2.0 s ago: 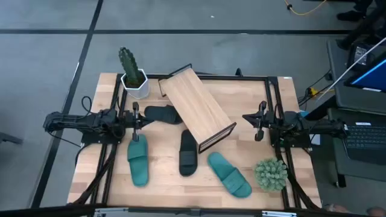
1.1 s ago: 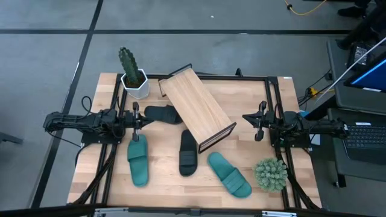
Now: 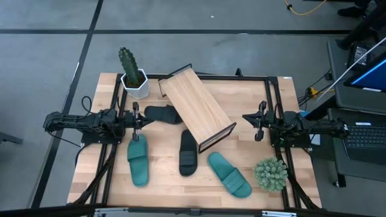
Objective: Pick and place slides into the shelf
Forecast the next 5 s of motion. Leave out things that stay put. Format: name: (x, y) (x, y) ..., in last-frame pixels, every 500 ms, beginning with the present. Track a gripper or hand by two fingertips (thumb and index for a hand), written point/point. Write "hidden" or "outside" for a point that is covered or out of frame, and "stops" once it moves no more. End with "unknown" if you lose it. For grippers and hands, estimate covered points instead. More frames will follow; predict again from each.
robot's right gripper: (243, 116)/(243, 116) (243, 116)/(243, 115) (243, 116)/(243, 116) (243, 116)/(243, 116) (243, 116)/(243, 115) (243, 116)/(243, 115) (243, 119)/(243, 119) (243, 119)/(243, 119) (243, 121)/(243, 121) (242, 128)/(242, 128) (242, 131)/(242, 131)

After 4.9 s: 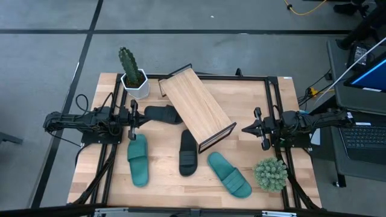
robot's left gripper: (152, 119)/(152, 119) (152, 119)/(152, 119) (152, 121)/(152, 121) (153, 121)/(153, 121) (153, 116)/(153, 119) (154, 117)/(154, 123) (153, 116)/(154, 122) (151, 118)/(151, 124) (155, 134)/(153, 141) (154, 150)/(152, 158) (159, 164)/(157, 172)
robot's right gripper: (242, 131)/(242, 131) (242, 131)/(242, 131) (242, 131)/(242, 131) (242, 131)/(242, 131) (241, 129)/(241, 127) (241, 129)/(241, 125) stops

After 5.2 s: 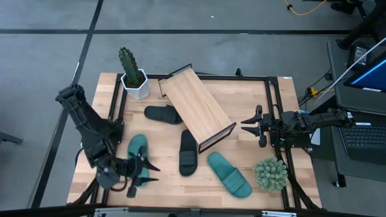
robot's left gripper: (160, 172)/(159, 180) (157, 171)/(158, 178) (145, 165)/(147, 171) (148, 164)/(149, 171) (150, 163)/(151, 169) (148, 165)/(150, 171) (146, 160)/(149, 167) (141, 164)/(144, 172) (142, 163)/(145, 171) (134, 154)/(137, 161) (133, 151)/(136, 159)

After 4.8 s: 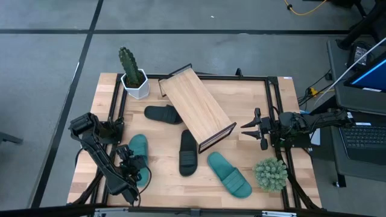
teal slide sandal: (138, 160) (138, 160) (138, 160) (138, 160) (138, 160) (139, 160) (139, 160) (140, 160) (143, 161) (150, 165) (156, 143)
robot's left gripper: (133, 151)/(136, 159) (133, 151)/(136, 158) (136, 151)/(139, 158) (138, 150)/(141, 157) (137, 149)/(139, 157) (135, 152)/(136, 156) (135, 153)/(136, 155) (137, 151)/(137, 151) (141, 152)/(141, 152) (149, 154)/(149, 154) (157, 138)/(157, 138)

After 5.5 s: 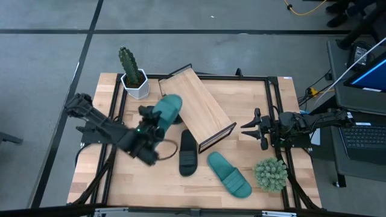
teal slide sandal: (162, 121) (171, 111) (180, 100) (185, 93) (186, 88) (184, 87) (182, 84) (180, 81) stops
human hand: outside outside outside outside outside outside (150, 216)/(153, 210) (148, 212)/(152, 203) (146, 210)/(151, 201) stops
robot's left gripper: (161, 111)/(161, 111) (177, 101)/(177, 101) (188, 90)/(188, 90) (189, 79)/(189, 79) (188, 77)/(188, 77) (187, 78)/(187, 78) (186, 75)/(186, 75) (184, 72)/(184, 72) (183, 72)/(183, 72) (182, 73)/(182, 74) (183, 72)/(182, 76)

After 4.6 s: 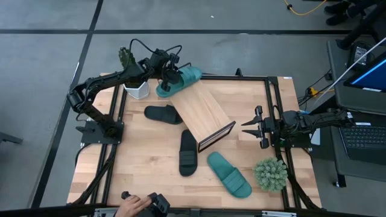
human hand: (146, 210)/(151, 200) (146, 211)/(151, 199) (147, 214)/(151, 205) (144, 216)/(147, 211) outside outside outside outside outside outside outside
robot's left gripper: (182, 73)/(182, 74) (183, 71)/(181, 76) (183, 73)/(181, 77) (180, 75)/(179, 78) (178, 75)/(177, 79) (183, 90)/(184, 94) (188, 107)/(187, 111) (188, 119)/(188, 124) (192, 134)/(191, 138) (191, 151)/(190, 156) (188, 159)/(187, 164)
robot's right gripper: (242, 131)/(242, 125) (242, 131)/(242, 126) (242, 131)/(242, 126) (242, 131)/(241, 126) (242, 131)/(242, 126) (245, 128)/(244, 123) (241, 131)/(240, 125) (241, 150)/(239, 144) (240, 169)/(239, 163) (240, 187)/(239, 183) (241, 196)/(240, 194)

